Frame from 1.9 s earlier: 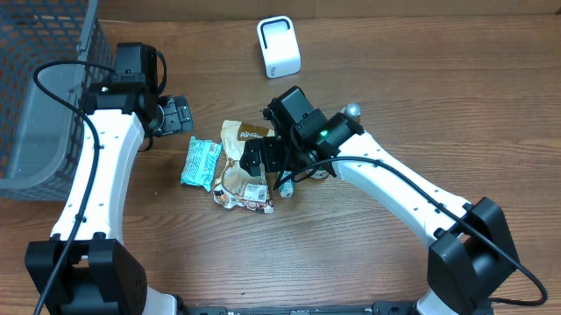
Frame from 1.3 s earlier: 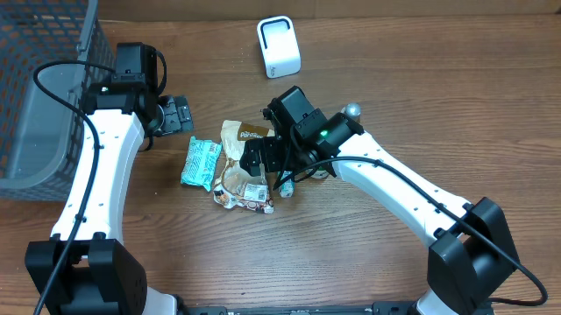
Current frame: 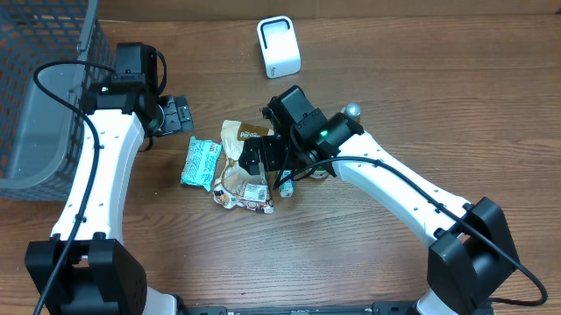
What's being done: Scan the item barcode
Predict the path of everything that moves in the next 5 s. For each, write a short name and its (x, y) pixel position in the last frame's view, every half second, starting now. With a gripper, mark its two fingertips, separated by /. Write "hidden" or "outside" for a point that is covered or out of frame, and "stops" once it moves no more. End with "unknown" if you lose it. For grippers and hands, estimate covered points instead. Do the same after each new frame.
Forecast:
beige and brown snack pouch: (245, 167) (245, 167) (245, 167) (244, 167) (244, 166) (244, 165) (241, 167) (242, 128) (241, 71) (248, 44) (252, 98)
robot's right gripper: (244, 163)/(283, 158) (244, 160)/(282, 155) (246, 143)/(281, 141) (250, 153)/(273, 152) (250, 159)/(263, 159) (254, 161)/(262, 161) (244, 161)/(257, 165) (249, 158)/(249, 158) (245, 56)/(245, 56) (265, 12)/(265, 12) (262, 101)/(262, 101)

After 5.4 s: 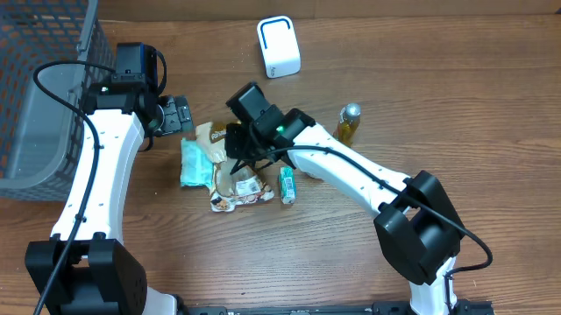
small teal tissue pack: (288, 185) (288, 185) (288, 185) (291, 190) (302, 197) hidden (293, 209) (293, 209) (294, 209) (282, 217) (280, 218)
jar with green lid: (319, 159) (319, 159) (319, 159) hidden hidden (319, 159) hidden hidden (317, 157) (306, 152) (312, 150)
robot's right gripper: (231, 146)/(238, 147) (271, 158)/(291, 157) (277, 188)/(296, 185) (289, 187)/(289, 187) (311, 197)/(311, 197) (294, 211)/(304, 208) (306, 208)/(317, 206) (299, 204)/(309, 202) (300, 205)/(307, 204) (288, 221)/(295, 219) (281, 214)/(289, 212)

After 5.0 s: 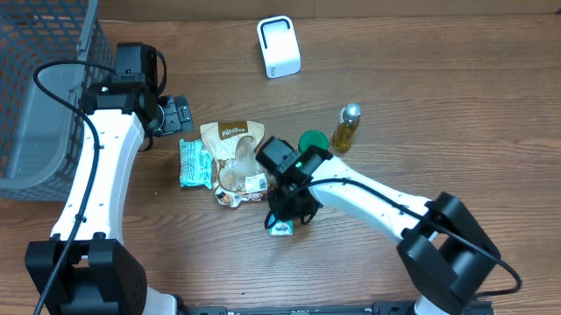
small teal tissue pack: (280, 218) (280, 218) (280, 218) (281, 218) (287, 215) (273, 134) (260, 41) (276, 29) (289, 16) (289, 8) (437, 84)
robot's right gripper: (281, 214)/(289, 212) (286, 210)/(296, 209) (287, 222)/(297, 222) (284, 217)/(293, 217) (294, 221)/(294, 221) (276, 123)/(276, 123) (268, 23)/(268, 23) (304, 14)/(304, 14) (292, 27)/(292, 27) (298, 3)/(298, 3) (432, 43)/(432, 43)

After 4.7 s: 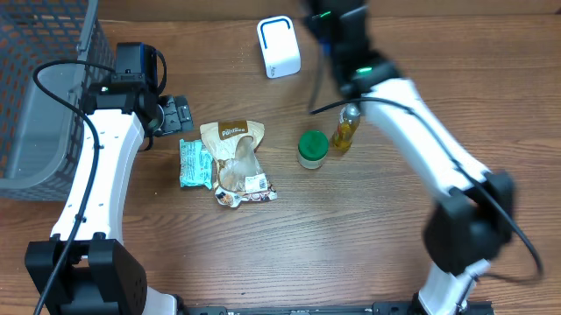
small teal tissue pack: hidden (437, 84) (458, 154) stops
robot's right gripper: outside (444, 89)/(444, 89) (459, 144)/(474, 150) (463, 116)/(502, 136) (430, 85)/(460, 109) (358, 77)/(393, 90) (294, 90)/(332, 87) (247, 122)/(286, 107) (280, 138)/(321, 128) (286, 144)/(325, 134) (285, 143)/(322, 141)

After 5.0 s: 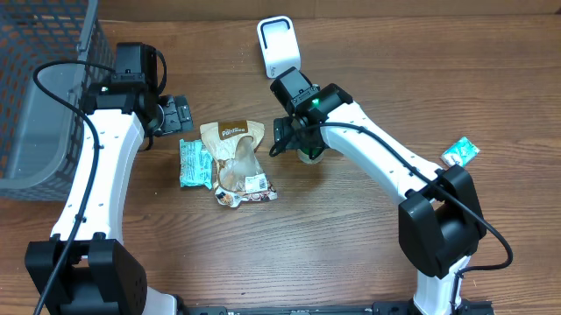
jar with green lid: (311, 145) (311, 145) (311, 145) (306, 147) (302, 148) stops
robot's right gripper: (285, 143)/(322, 141) (277, 142)/(316, 136) (293, 141)/(332, 129) (286, 151)/(325, 141) (278, 157)/(318, 156) (283, 143)/(323, 138) (282, 144)/(321, 139) (288, 147)/(322, 142) (293, 147)/(317, 144) (289, 127)/(314, 123) (289, 138)/(314, 135)

